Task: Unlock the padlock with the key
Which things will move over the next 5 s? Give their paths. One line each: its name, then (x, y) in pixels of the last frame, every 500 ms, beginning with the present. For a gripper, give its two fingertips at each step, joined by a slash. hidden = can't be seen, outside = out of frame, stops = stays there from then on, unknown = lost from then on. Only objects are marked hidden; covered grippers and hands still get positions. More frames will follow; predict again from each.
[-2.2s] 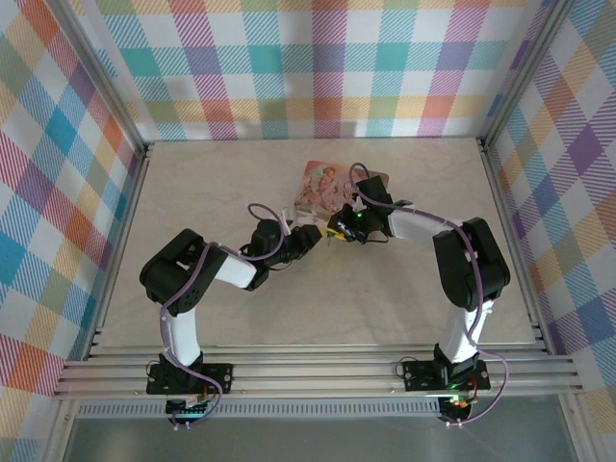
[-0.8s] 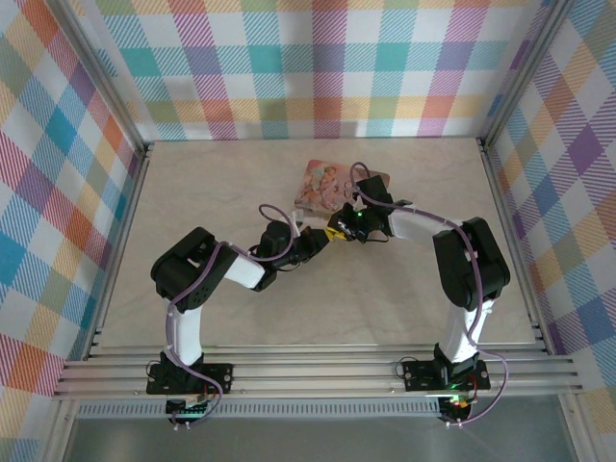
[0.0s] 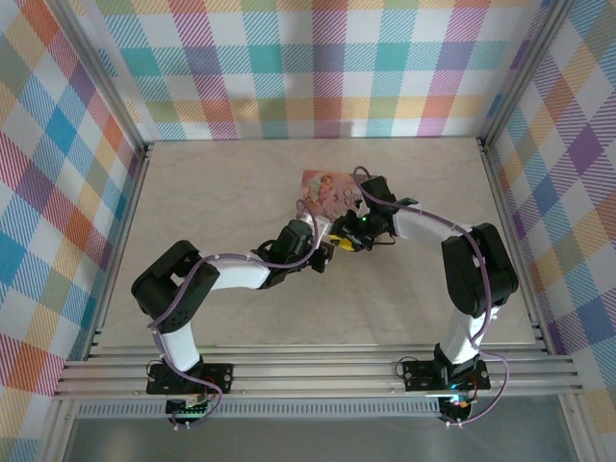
pink illustrated book-shaped box: (343, 200) (342, 201) (342, 202) (342, 202) (331, 203) (321, 204) (306, 207) (303, 207) (301, 206) stops
small blue padlock: (334, 240) (332, 241) (334, 239) (336, 237) hidden hidden hidden hidden hidden (267, 214) (267, 214)
robot's left gripper: (333, 248)/(333, 248) (329, 251)/(329, 251) (329, 250)/(329, 250) (331, 249)/(331, 249) (309, 241)/(309, 241) (306, 242)/(306, 242) (280, 242)/(280, 242) (276, 237)/(276, 237) (272, 235)/(272, 235) (269, 227)/(269, 227) (266, 225)/(266, 225)
robot's right gripper: (330, 237)/(339, 244) (329, 240)/(343, 252) (344, 245)/(354, 256) (347, 249)/(355, 261) (350, 234)/(359, 246) (352, 229)/(362, 240) (354, 223)/(364, 232) stops

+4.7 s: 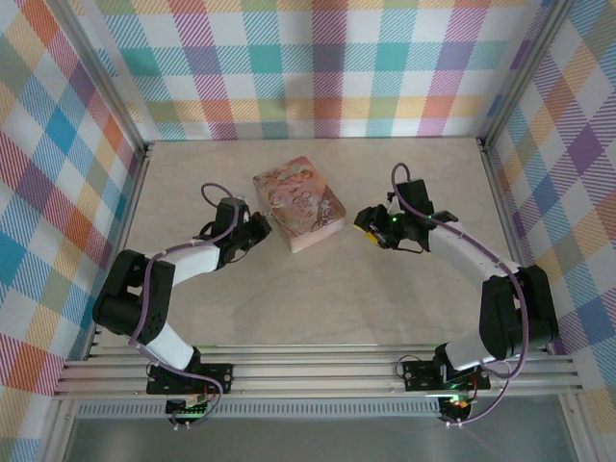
small blue padlock: (267, 214) (267, 215) (267, 216) (266, 218) (266, 218) hidden (268, 225) (292, 228) (332, 233) (375, 241) (372, 252)
small metal key: hidden hidden hidden hidden hidden hidden hidden hidden (329, 243) (373, 251) (370, 261)
robot's left gripper: (266, 225)/(266, 225) (267, 230)/(267, 230) (266, 230)/(266, 230) (272, 227)/(272, 227) (263, 223)/(263, 223) (262, 230)/(262, 230) (259, 236)/(259, 236) (261, 232)/(261, 232) (331, 244)/(331, 244) (374, 247)/(374, 247) (360, 249)/(368, 252)
robot's right gripper: (356, 224)/(366, 234) (356, 227)/(367, 237) (358, 227)/(368, 238) (357, 228)/(367, 238) (357, 227)/(367, 238) (359, 227)/(369, 237) (361, 226)/(371, 237) (364, 224)/(375, 235) (380, 237)/(391, 248) (385, 250)/(396, 261) (395, 244)/(409, 255)

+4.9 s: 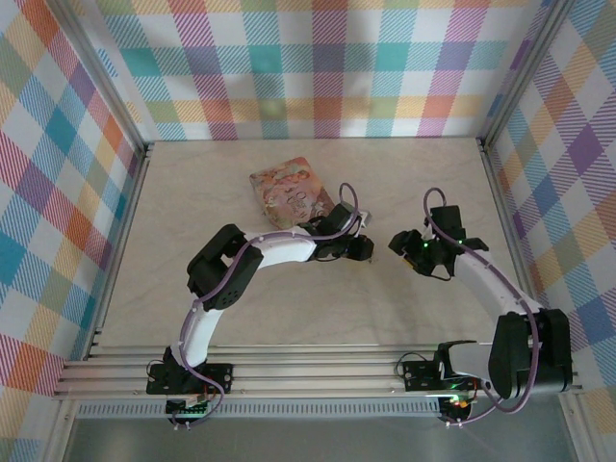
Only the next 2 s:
robot's left gripper: (364, 249)/(370, 250) (334, 209)/(349, 215) (226, 201)/(259, 207) (195, 235)/(228, 235) (198, 229)/(228, 228)
robot's right gripper: (392, 247)/(404, 258) (409, 220)/(438, 234) (409, 228)/(443, 230) (409, 223)/(441, 224) (411, 222)/(443, 223)

